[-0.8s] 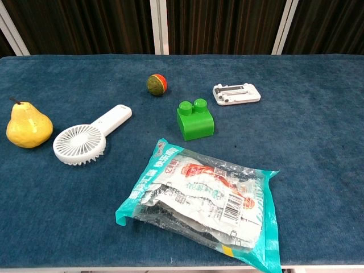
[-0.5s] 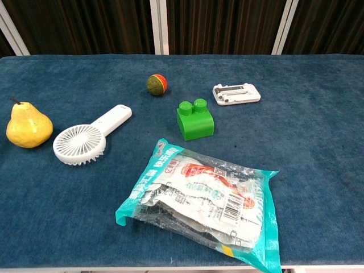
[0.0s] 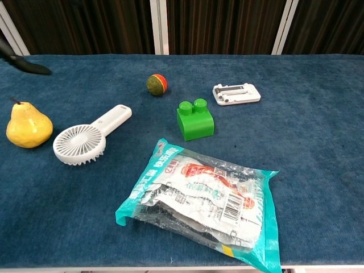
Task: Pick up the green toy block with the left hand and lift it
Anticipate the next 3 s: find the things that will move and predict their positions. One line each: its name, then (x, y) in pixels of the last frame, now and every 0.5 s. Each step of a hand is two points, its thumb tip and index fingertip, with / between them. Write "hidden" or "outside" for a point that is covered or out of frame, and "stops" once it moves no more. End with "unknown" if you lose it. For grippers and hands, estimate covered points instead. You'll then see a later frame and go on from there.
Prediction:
green toy block: (195, 120) (195, 120) (195, 120) (198, 106) (166, 66) (116, 75) (103, 84)
left robot hand: (50, 72)/(80, 5) (166, 114)/(209, 63) (177, 142)/(217, 104) (184, 124)/(212, 94) (158, 83)/(174, 54) (110, 90)/(122, 65) (94, 96)/(111, 59)

